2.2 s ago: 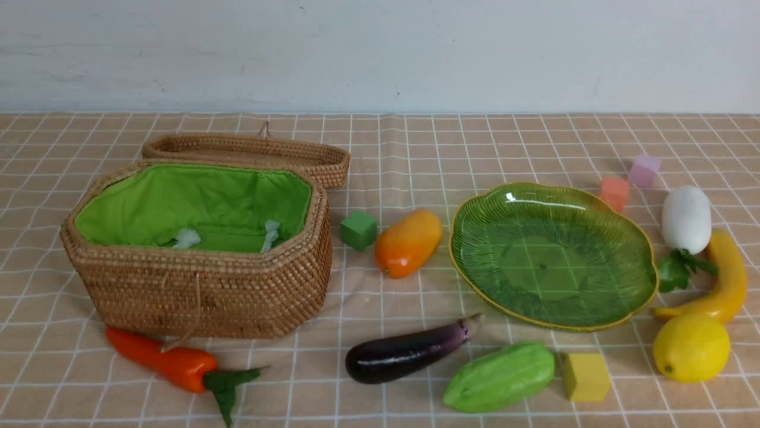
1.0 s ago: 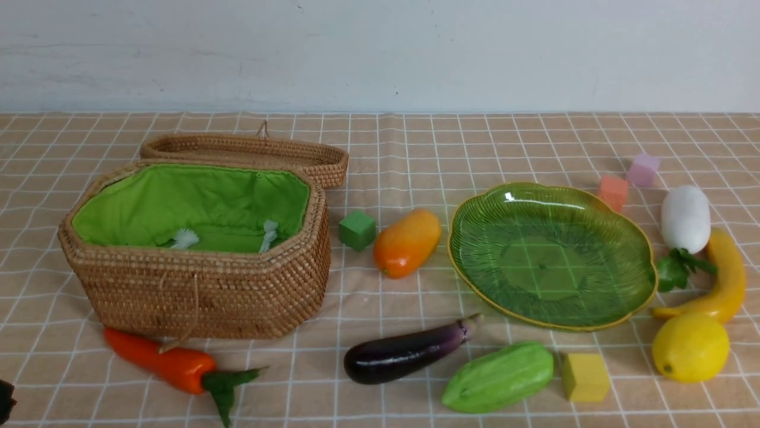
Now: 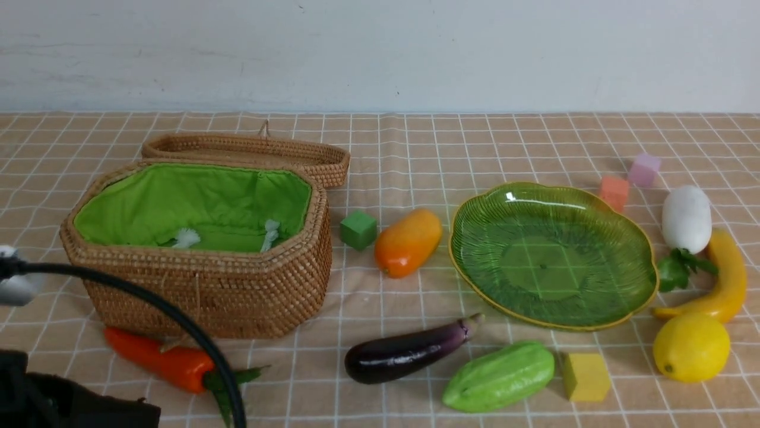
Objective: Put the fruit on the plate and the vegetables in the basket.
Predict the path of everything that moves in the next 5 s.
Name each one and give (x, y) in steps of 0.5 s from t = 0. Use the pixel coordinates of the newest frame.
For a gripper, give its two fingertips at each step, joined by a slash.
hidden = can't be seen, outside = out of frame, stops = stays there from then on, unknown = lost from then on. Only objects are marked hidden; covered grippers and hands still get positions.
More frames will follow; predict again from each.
orange-red carrot with green leaves: (176, 364) (176, 364) (176, 364) (175, 370) (161, 390) (154, 273) (185, 210) hidden hidden hidden (228, 252)
purple eggplant: (408, 352) (408, 352) (408, 352) (408, 352) (408, 352) (408, 352) (408, 352) (408, 352) (408, 352) (366, 293) (299, 224)
robot's left gripper: (149, 423)/(149, 423) (188, 406)/(191, 411) (180, 371)/(180, 414) (195, 353)/(184, 407) (194, 380)/(180, 422) (171, 328)/(169, 374) (224, 141)/(235, 179) (243, 173)/(276, 214) (418, 325)/(435, 363) (394, 335)/(404, 369) (272, 188)/(284, 227)

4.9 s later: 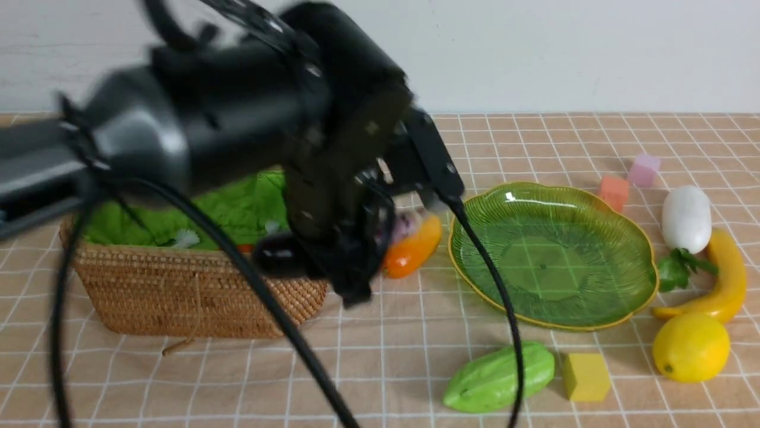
purple eggplant: (332, 246) (199, 159) hidden hidden hidden hidden hidden hidden hidden hidden hidden
orange mango: (407, 243) (407, 243) (407, 243) (405, 240) (402, 237) (465, 240) (533, 250) (553, 286) (559, 279) (562, 263) (558, 275)
green gourd: (500, 377) (500, 377) (500, 377) (500, 377) (500, 377) (500, 377) (500, 377) (500, 377) (495, 374) (488, 369) (310, 190)
robot's left gripper: (315, 227)/(328, 267) (184, 146)/(208, 195) (336, 205)/(353, 215) (396, 210)/(432, 245) (400, 219)/(428, 253) (404, 192)/(432, 226) (525, 229)/(561, 265) (507, 202)/(544, 229) (478, 362)/(512, 412) (448, 372)/(470, 409) (230, 197)/(257, 226)

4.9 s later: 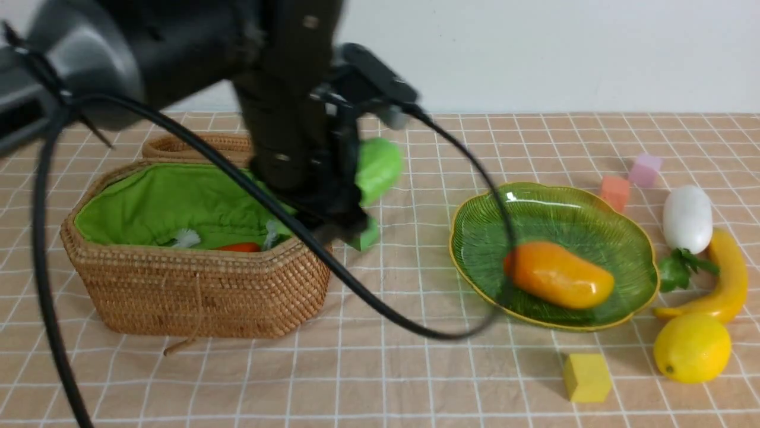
orange mango: (558, 275) (557, 276) (562, 266) (561, 267) (560, 267) (558, 270) (560, 269) (543, 276) (534, 274) (546, 275) (559, 276)
green gourd: (347, 182) (164, 224) (176, 231) stops
yellow lemon: (691, 347) (691, 347) (691, 347) (695, 351) (699, 354) (716, 332) (617, 222) (571, 216) (557, 225) stops
yellow banana: (720, 285) (720, 285) (720, 285) (720, 285) (720, 285) (720, 285) (722, 288) (722, 288) (707, 278) (674, 254) (640, 229)
robot's left gripper: (305, 209)/(334, 240) (148, 184)/(189, 228) (249, 173)/(249, 173) (206, 398)/(206, 398) (197, 426)/(197, 426) (206, 425)/(206, 425) (223, 403)/(223, 403) (223, 403)/(223, 403) (223, 405)/(223, 405) (219, 410)/(219, 410) (219, 410)/(219, 410)
robot's right gripper: outside outside (748, 356)/outside (720, 329)/outside (657, 337)/(723, 370) (664, 327)/(724, 348) (575, 213)/(623, 219) (662, 210)/(719, 218) (704, 298)/(755, 316) (747, 312)/outside (623, 245)/(652, 254)

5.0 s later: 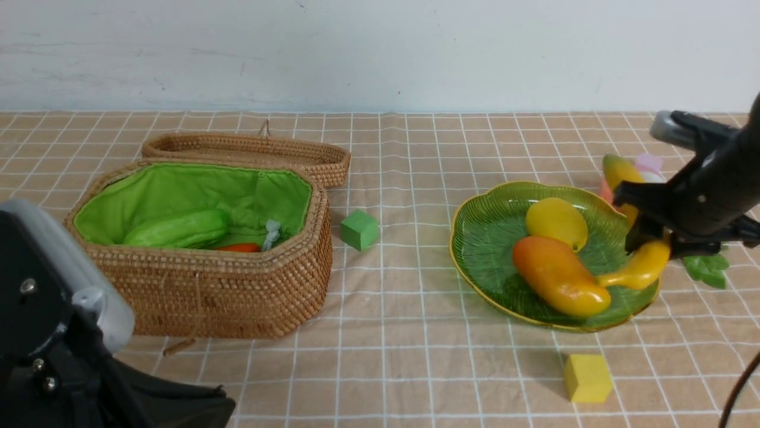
yellow banana: (640, 229) (609, 260) (602, 265) stops
white radish with green leaves: (677, 222) (677, 222) (677, 222) (584, 178) (491, 133) (320, 150) (218, 208) (209, 232) stops
robot's left gripper: (219, 410)/(219, 410) (219, 409)/(220, 410) (220, 407)/(221, 409) (215, 416)/(216, 418) (158, 319)/(160, 320) (20, 219)/(24, 220) outside outside outside outside outside
robot's right gripper: (623, 245)/(652, 254) (619, 234)/(681, 239) (659, 185)/(711, 186) (638, 221)/(676, 221) (566, 124)/(600, 129) (207, 157)/(243, 137) (200, 147)/(248, 123) (528, 133)/(528, 132) outside outside outside

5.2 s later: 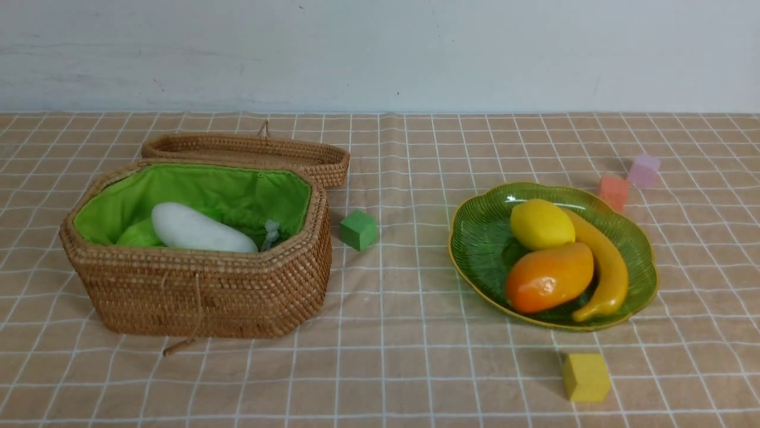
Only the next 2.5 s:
robot's left gripper: outside outside (28, 427)/(28, 427) outside stops

